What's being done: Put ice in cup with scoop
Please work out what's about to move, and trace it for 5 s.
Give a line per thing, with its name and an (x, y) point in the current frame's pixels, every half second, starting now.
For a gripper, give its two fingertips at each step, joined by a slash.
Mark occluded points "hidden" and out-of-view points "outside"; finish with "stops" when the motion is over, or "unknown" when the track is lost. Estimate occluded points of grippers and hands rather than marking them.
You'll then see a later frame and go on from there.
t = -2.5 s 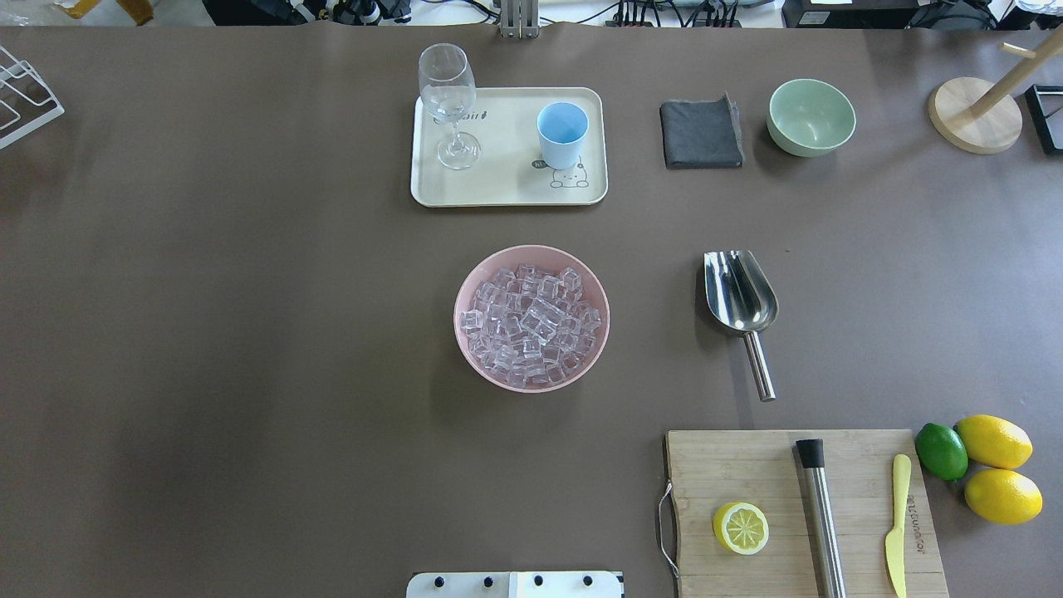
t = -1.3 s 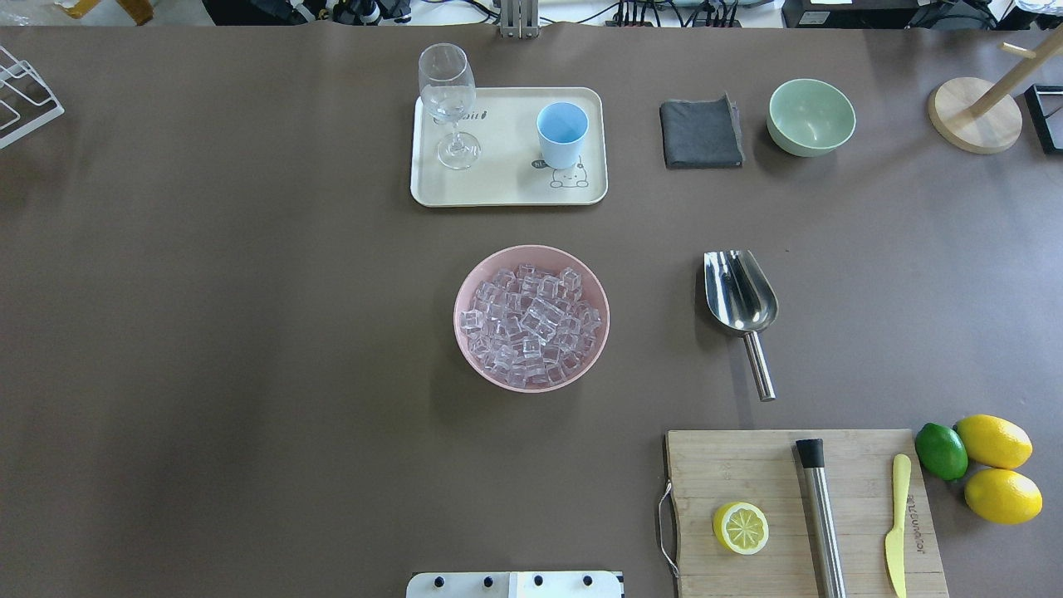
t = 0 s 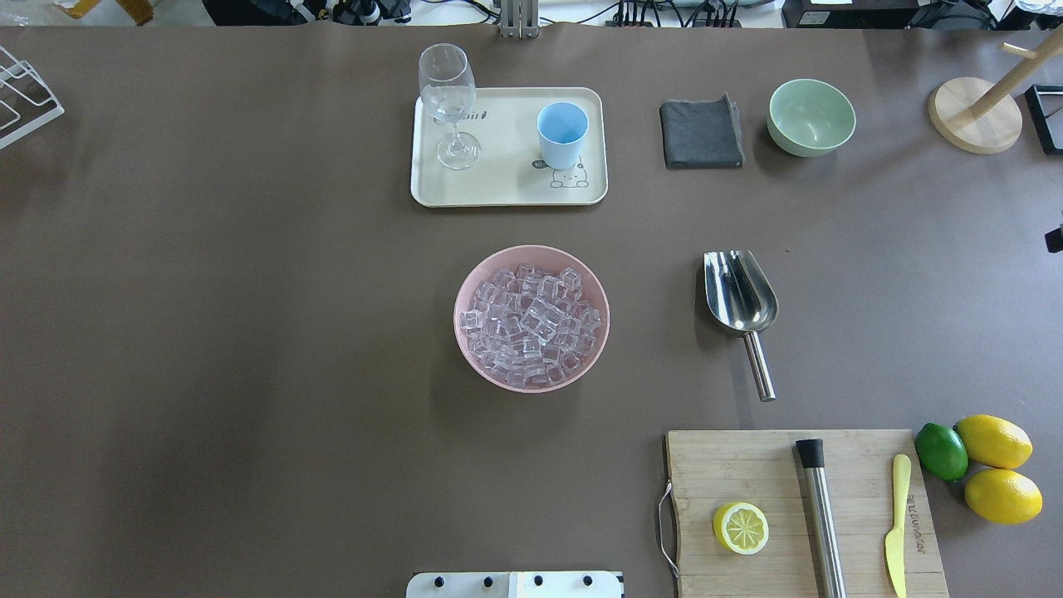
robot's left gripper: outside outside outside outside outside (76, 217)/(108, 256) (221, 258)/(228, 313) (330, 281)/(332, 344) (390, 322)/(387, 388) (411, 288)/(414, 351) (421, 301)/(424, 362)
robot's right gripper: (1049, 247)/outside (928, 280)/(1000, 289) (838, 326)/(909, 336) (774, 367)/(843, 370) (746, 383)/(811, 377) (726, 376)/(787, 370) (728, 377)/(785, 372) (737, 377)/(774, 374) (736, 376)/(773, 374) (738, 376)/(769, 374) (747, 377)/(761, 376)

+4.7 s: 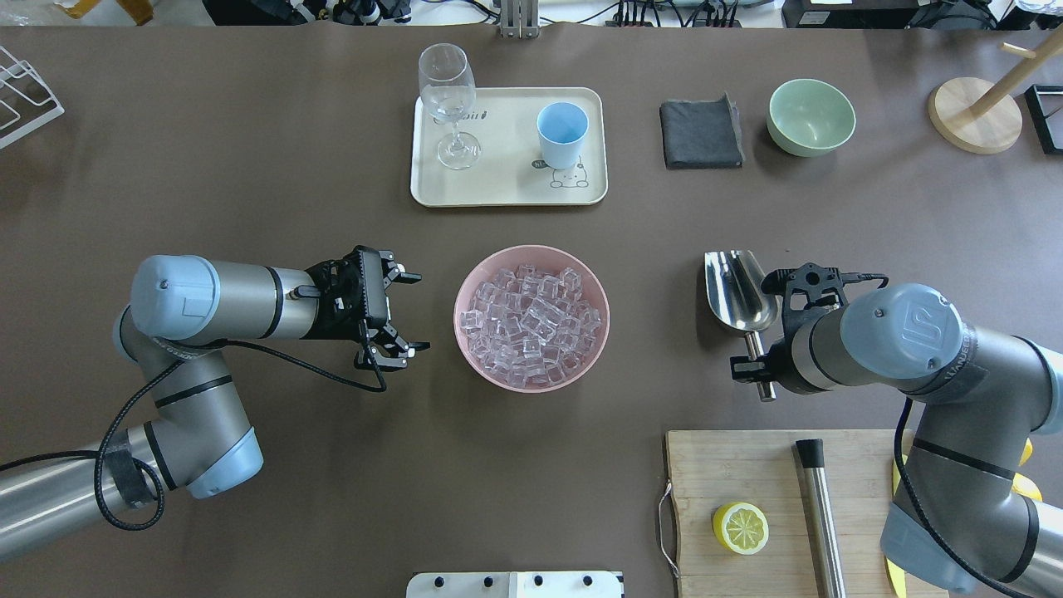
metal scoop: (742, 309) (758, 285) (773, 262) (788, 238) (798, 209) (801, 184) (776, 176) (746, 198) (715, 225) (697, 277) (686, 311)
robot's left gripper: (418, 282)/(424, 344) (422, 307)/(424, 367) (429, 297)/(431, 356) (431, 288)/(434, 347) (433, 291)/(436, 349) (442, 291)/(445, 349) stops
robot's right gripper: (746, 376)/(760, 375) (750, 378)/(764, 377) (782, 367)/(796, 362) (815, 304)/(829, 298) (854, 256)/(867, 250) (851, 242)/(860, 232) (848, 225)/(856, 212) (842, 222)/(848, 208) (797, 253)/(801, 239) (785, 304)/(789, 288) (767, 331)/(771, 314)

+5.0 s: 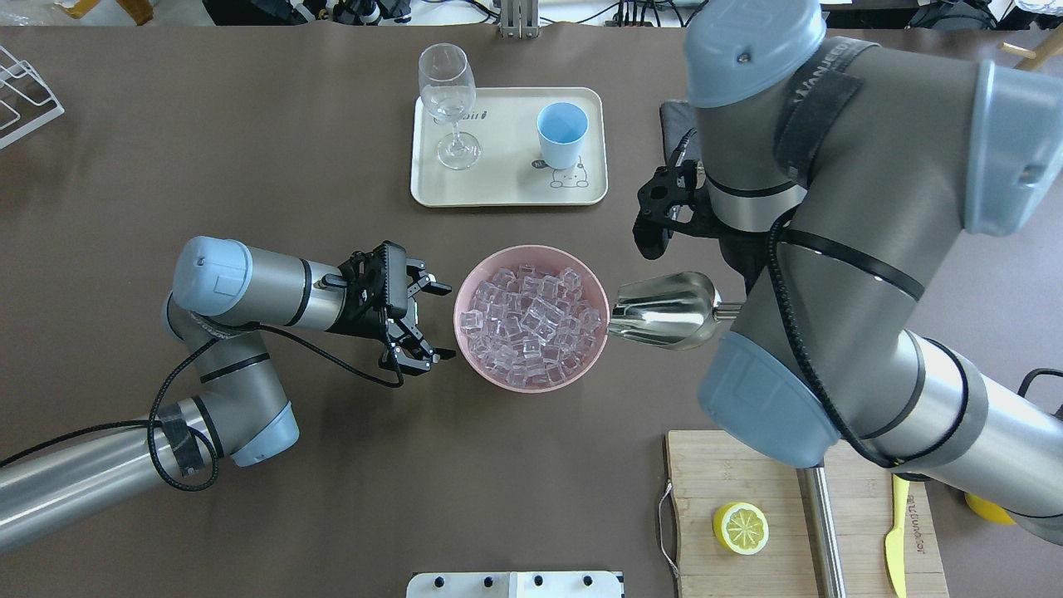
clear ice cube: (472, 321) (472, 321) (472, 321) (472, 321) (472, 321) hidden hidden hidden hidden hidden (428, 337)
robot's right gripper: (770, 332)/(774, 315) (740, 321)/(745, 305) (714, 325)/(722, 310) (685, 339)/(694, 324) (680, 358)/(688, 343) (675, 361)/(683, 346) (657, 358)/(666, 343) (650, 362)/(658, 348) (641, 359)/(649, 345) (628, 354)/(636, 340) (617, 350)/(625, 336)

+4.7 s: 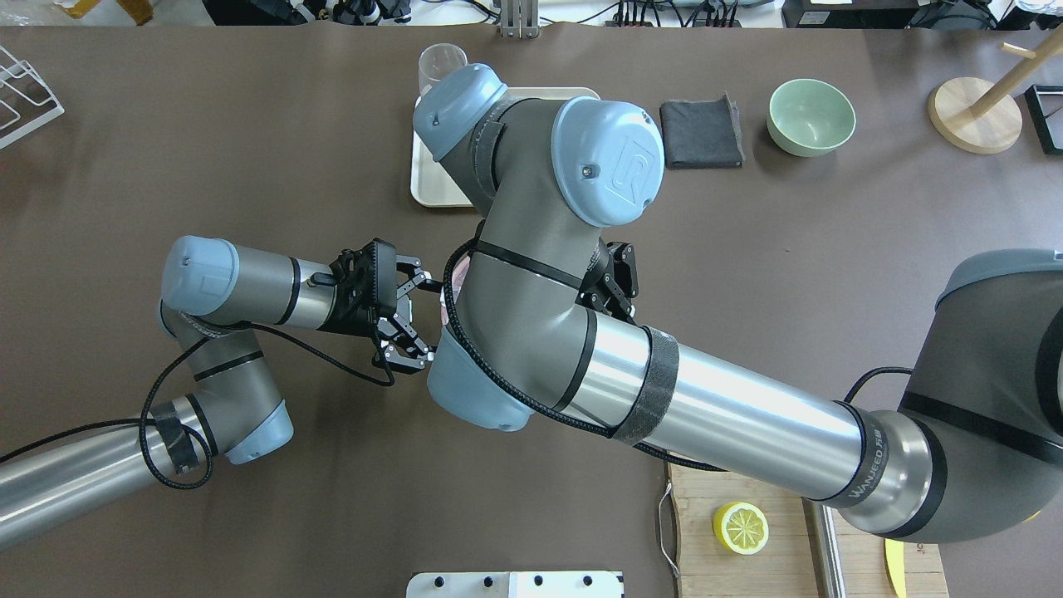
metal scoop: hidden hidden hidden hidden (543, 327) (542, 324) (539, 321) (533, 321) (528, 321) (523, 321) (519, 321)
robot's left gripper: (445, 292)/(447, 352) (445, 292)/(447, 352) (433, 289)/(434, 348) stops
robot's right gripper: (623, 352)/(631, 338) (615, 349)/(623, 335) (615, 352)/(622, 338) (613, 355)/(620, 340) (608, 354)/(614, 339) (607, 349)/(612, 335) stops

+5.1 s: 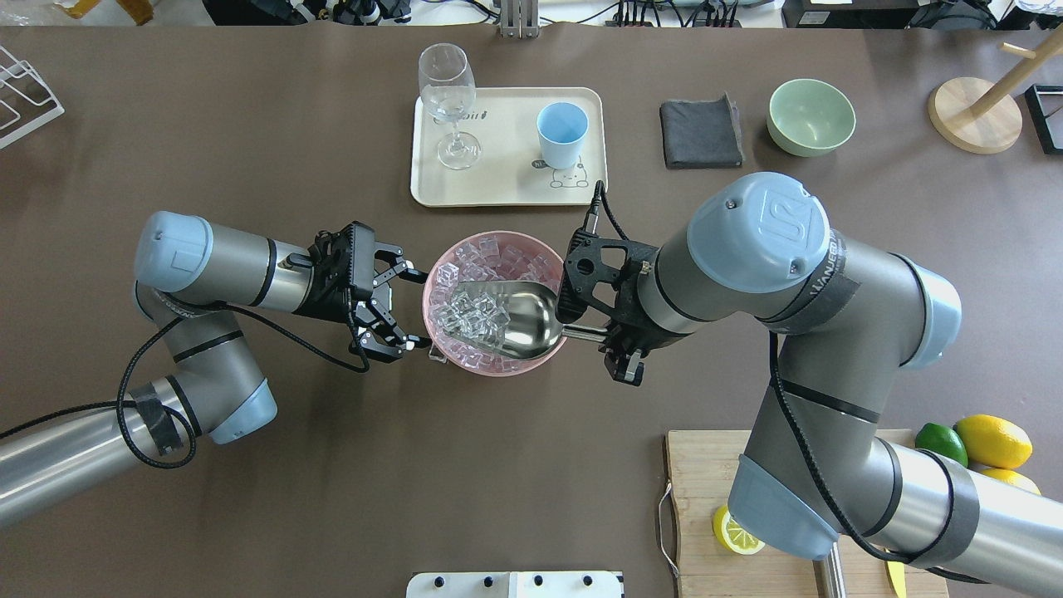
metal scoop: (518, 321) (518, 303) (518, 285) (525, 255) (584, 212) (621, 183) (634, 167) (627, 158) (620, 151) (613, 152) (606, 152)
small heap of clear ice cubes: (472, 312) (481, 299) (490, 286) (505, 258) (572, 215) (604, 184) (617, 163) (609, 153) (601, 144) (591, 142) (581, 141)
robot's left gripper: (428, 283)/(428, 342) (423, 277)/(422, 336) (405, 263)/(404, 321) (351, 248)/(353, 304) (259, 241)/(270, 293) (113, 240)/(141, 283) outside outside outside outside outside
robot's right gripper: (604, 349)/(606, 333) (602, 346)/(604, 329) (602, 323)/(605, 306) (604, 299)/(609, 283) (653, 268)/(659, 254) (680, 246)/(689, 235) (686, 230)/(697, 221) (675, 220)/(687, 212) (659, 197)/(670, 191) (649, 190)/(661, 184) (643, 193)/(655, 188)

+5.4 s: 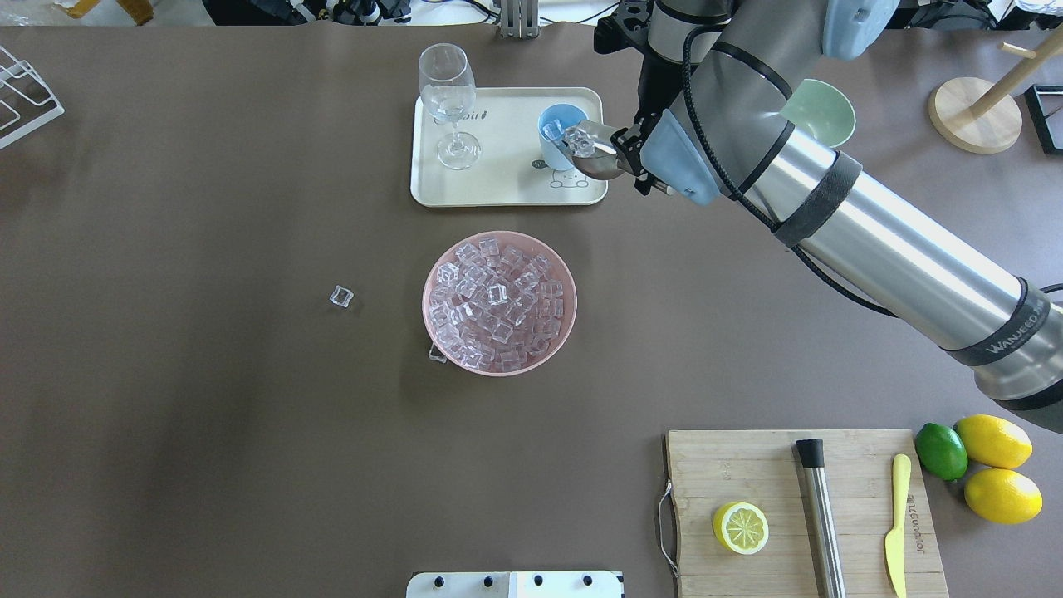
metal scoop: (601, 153) (599, 153) (607, 153) (646, 165) (721, 195) (779, 207) (800, 232) (803, 267) (786, 287) (777, 298) (769, 307)
robot's right gripper: (641, 192)/(653, 187) (639, 192)/(651, 187) (639, 190)/(651, 184) (696, 216)/(707, 208) (780, 250)/(793, 241) (817, 271)/(833, 266) (807, 292)/(825, 292) (805, 343)/(822, 343) (789, 357)/(804, 357) (772, 367)/(787, 367) (765, 377)/(780, 377)

